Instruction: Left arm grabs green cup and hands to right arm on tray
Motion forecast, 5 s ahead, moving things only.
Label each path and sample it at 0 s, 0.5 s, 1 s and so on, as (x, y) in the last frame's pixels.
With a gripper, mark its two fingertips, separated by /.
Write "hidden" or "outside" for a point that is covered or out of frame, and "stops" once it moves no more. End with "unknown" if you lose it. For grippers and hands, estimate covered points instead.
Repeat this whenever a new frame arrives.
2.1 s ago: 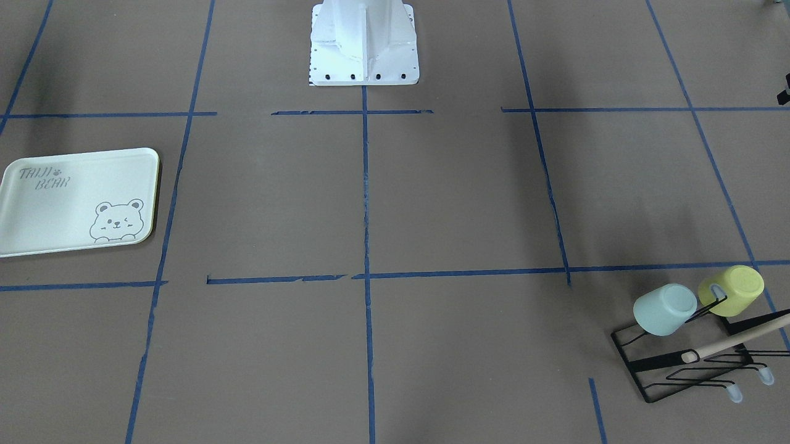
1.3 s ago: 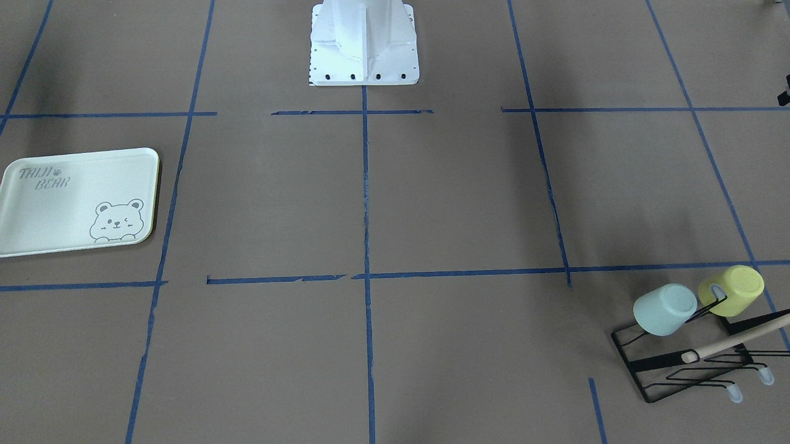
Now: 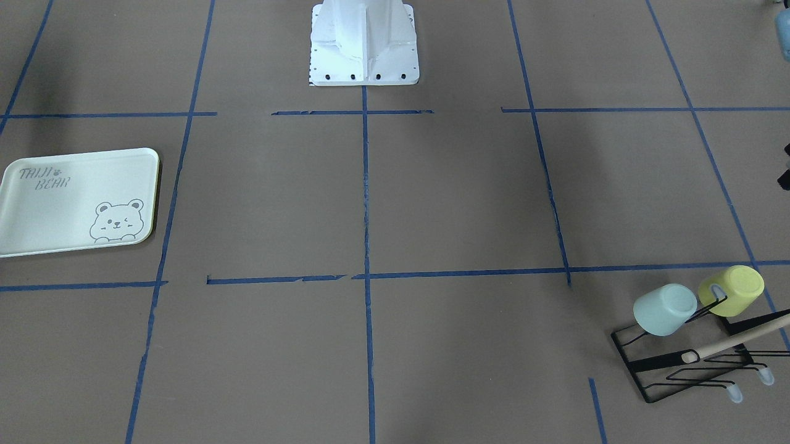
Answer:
robot's left gripper: outside/(781, 190) (748, 255)/(695, 258) (715, 280)/(663, 287) (705, 288)/(655, 297) (701, 295)/(651, 304) (698, 303)/(649, 312) (697, 309)/(648, 317) (695, 310)/(646, 318) (688, 314)/(650, 320) (689, 313)/(652, 318) (697, 310)/(658, 314)

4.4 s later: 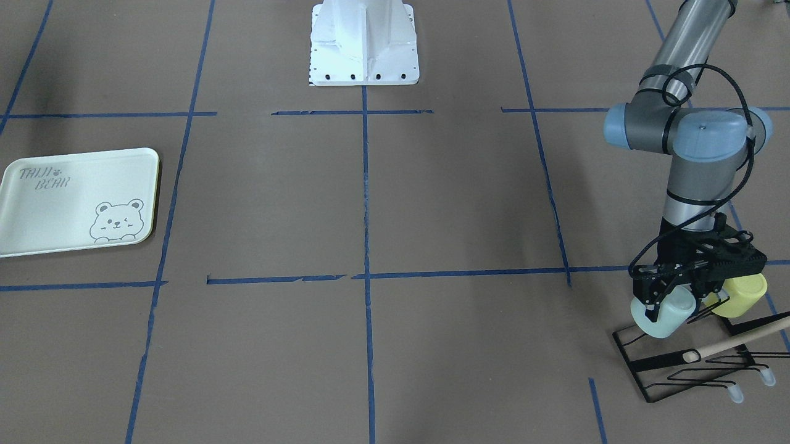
pale green cup: (663, 311) (677, 307) (690, 303) (667, 281) (632, 253) (579, 220) (509, 182) (438, 144) (420, 125) (403, 106) (386, 87)
robot's left gripper: (688, 314)/(652, 319) (692, 311)/(654, 315) (721, 307)/(680, 310) (728, 274)/(682, 279) (676, 253)/(639, 259) (590, 225)/(561, 229) (508, 190)/(488, 188) (453, 155)/(438, 148) (428, 128)/(415, 118) (405, 110)/(394, 95) (392, 105)/(385, 86)
robot's right gripper: outside outside outside outside outside outside (52, 143)/(20, 165) (113, 109)/(98, 143) (196, 61)/(197, 104) (258, 25)/(265, 70) (284, 18)/(291, 61)

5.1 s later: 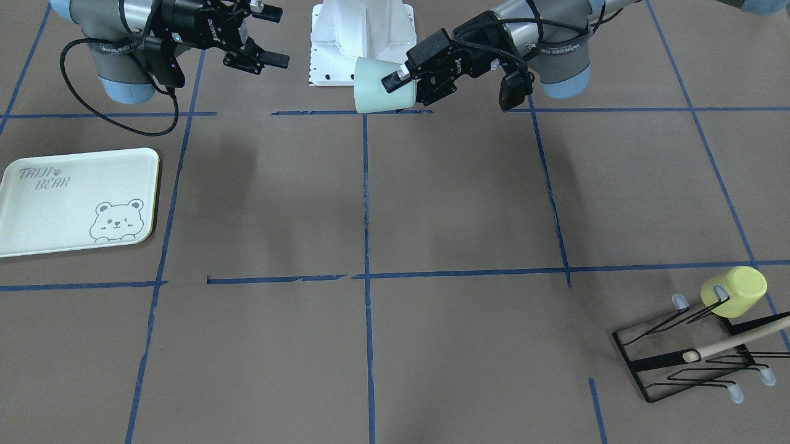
pale green cup: (384, 85) (376, 79) (367, 73) (363, 71) stops
robot's left gripper: (391, 105)/(384, 86) (382, 99)/(374, 81) (375, 92)/(367, 75) (371, 88)/(363, 70) (369, 86)/(361, 69) (370, 87)/(362, 69) (370, 87)/(362, 70) (370, 87)/(362, 70) (370, 86)/(362, 69) (368, 83)/(361, 65) (368, 81)/(360, 62)
robot's right gripper: (286, 19)/(293, 62) (316, 31)/(319, 70) (336, 40)/(337, 78) (343, 40)/(344, 79) (346, 38)/(348, 77) (347, 39)/(348, 76) (349, 37)/(350, 73) (356, 44)/(356, 66) (357, 51)/(357, 64) stops

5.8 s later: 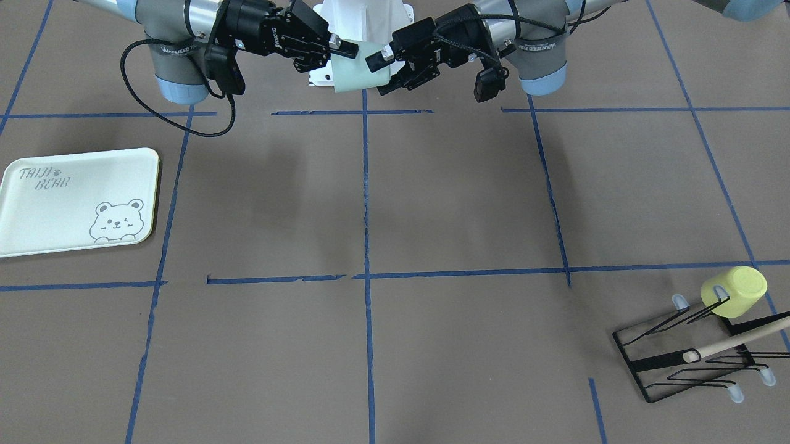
pale green cup: (362, 67) (337, 99) (298, 137) (214, 182) (78, 199) (2, 191) (0, 178) (7, 172) (33, 181) (54, 187) (58, 187)
robot's left gripper: (378, 89)/(369, 65) (403, 128)/(397, 108) (456, 191)/(430, 183) (575, 211)/(537, 203) (709, 215)/(664, 201) outside/(764, 177) outside/(789, 146) stops
robot's right gripper: (358, 52)/(358, 54) (350, 62)/(350, 64) (301, 137)/(301, 138) (214, 190)/(212, 190) (104, 193)/(102, 194) (22, 181)/(20, 182) (4, 164)/(2, 165) (12, 167)/(11, 167) (58, 181)/(56, 182) (77, 187)/(73, 187) (91, 184)/(58, 187)

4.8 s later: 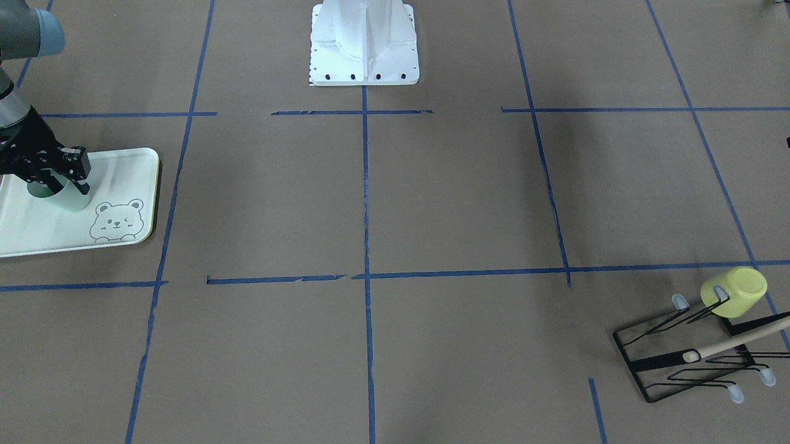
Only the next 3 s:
robot's right gripper: (87, 189)/(68, 190) (73, 171)/(26, 176) outside outside stops

